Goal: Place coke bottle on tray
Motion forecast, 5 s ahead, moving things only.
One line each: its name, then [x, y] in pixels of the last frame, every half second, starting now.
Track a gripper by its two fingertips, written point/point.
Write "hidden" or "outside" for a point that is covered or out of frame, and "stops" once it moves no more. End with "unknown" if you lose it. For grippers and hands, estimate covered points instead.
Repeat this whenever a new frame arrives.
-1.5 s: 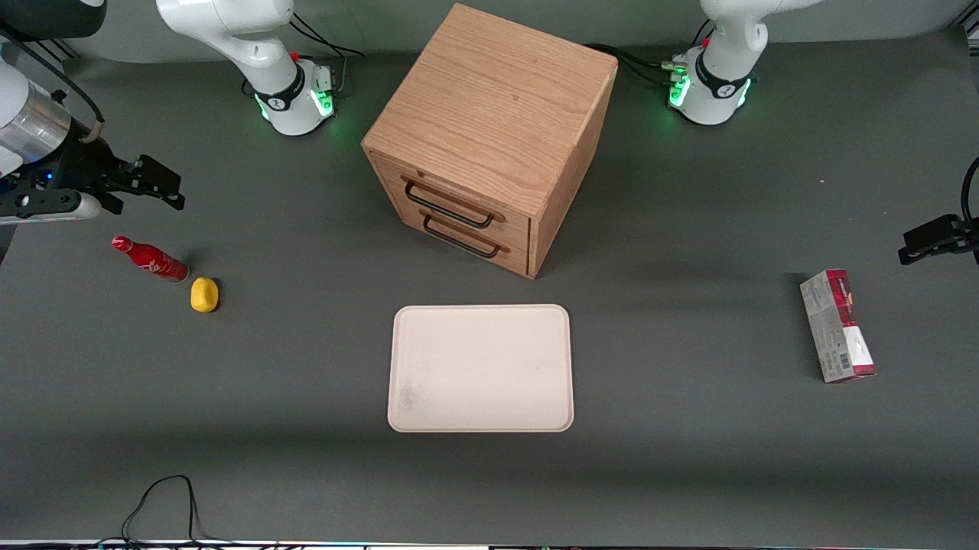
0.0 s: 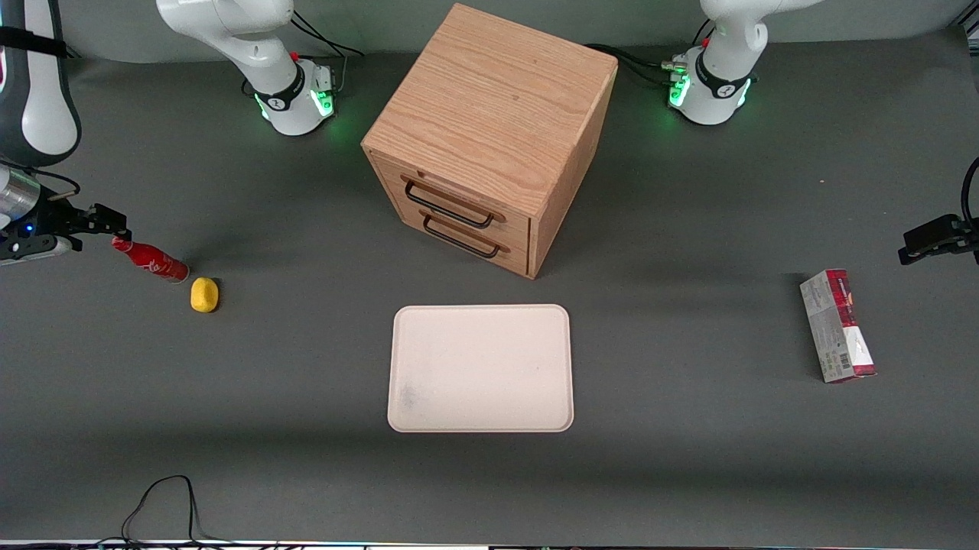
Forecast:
red coke bottle: [153, 260] [153, 260] [153, 260] [153, 260] [155, 261] [129, 266] [180, 301] [304, 335] [389, 377] [405, 398] [408, 399]
gripper: [83, 246]/[128, 237] [98, 252]/[141, 244] [105, 251]/[146, 242] [124, 252]/[145, 246] [128, 252]/[142, 248] [85, 256]/[103, 252] [117, 286]/[138, 279] [281, 329]/[300, 321] [370, 368]/[387, 362] [383, 393]/[399, 387] [382, 395]/[408, 387]

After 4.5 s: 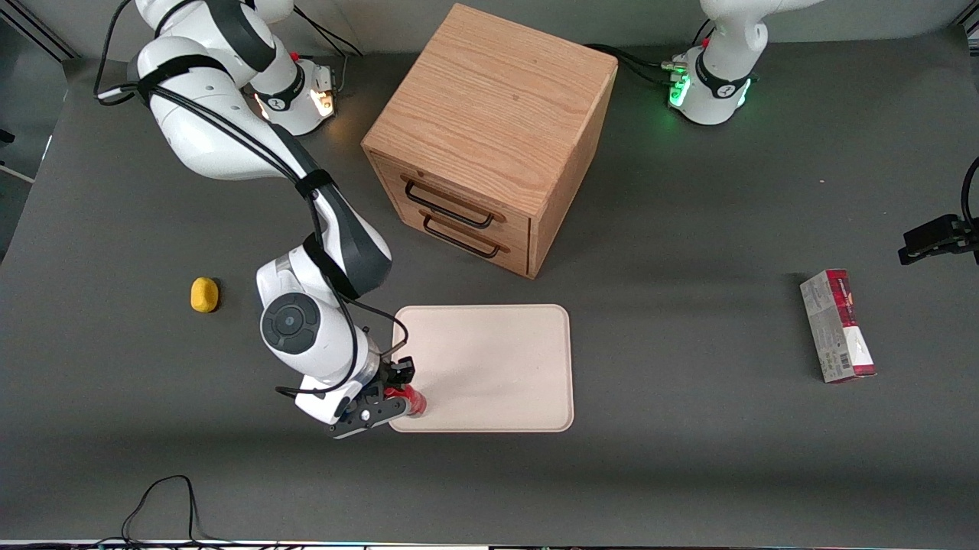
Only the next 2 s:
gripper: [385, 393]/[400, 388] [379, 396]/[410, 386] [307, 394]/[358, 385] [179, 278]/[232, 281] [140, 215]/[192, 216]

